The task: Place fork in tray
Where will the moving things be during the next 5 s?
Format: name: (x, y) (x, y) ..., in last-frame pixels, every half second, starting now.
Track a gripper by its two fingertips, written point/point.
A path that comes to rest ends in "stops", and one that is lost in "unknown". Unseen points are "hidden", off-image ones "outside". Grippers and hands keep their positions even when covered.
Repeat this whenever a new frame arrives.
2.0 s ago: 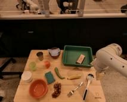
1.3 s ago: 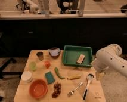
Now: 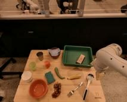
robot's right gripper: (98, 79)/(91, 64) (98, 79)/(91, 64) (98, 79)/(91, 64) (97, 79)/(90, 64) (94, 87)/(85, 72) (90, 90)/(80, 76) (86, 94)/(77, 79) (84, 97)/(74, 82) (83, 97)/(73, 83) (82, 97)/(72, 83) (78, 97)/(68, 83)

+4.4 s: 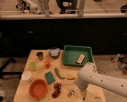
robot's right gripper: (83, 97)/(73, 83) (79, 96)/(69, 83) (76, 98)/(67, 84) (74, 99)/(65, 86) (75, 99)/(66, 86) (76, 98)/(67, 85) (77, 98)/(68, 85) (75, 96)/(69, 87) (73, 92)/(71, 90) (73, 92)/(72, 91) (73, 92)/(72, 91)

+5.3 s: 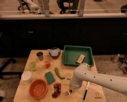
silver fork: (74, 89) (70, 85) (66, 81) (62, 77) (62, 77) (63, 74) (63, 69) (64, 64) (65, 60) (65, 58) (66, 57)
robot's right gripper: (71, 91)/(70, 90) (69, 89)/(68, 88) (65, 85)/(64, 85) (59, 79)/(59, 78) (59, 79)/(59, 78) (60, 77)/(59, 76) (60, 71)/(60, 71) (62, 66)/(61, 65) (62, 62)/(62, 61) (62, 58)/(61, 58) (62, 58)/(61, 58)

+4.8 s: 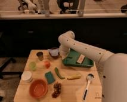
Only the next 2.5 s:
silver fork: (66, 57) (66, 57) (67, 55) (68, 55) (70, 55) (71, 55)
robot's right gripper: (62, 58)/(61, 58) (62, 58)/(61, 58) (63, 56)/(62, 55) (65, 55)/(64, 54) (69, 55)/(68, 55) (70, 57)/(68, 54)

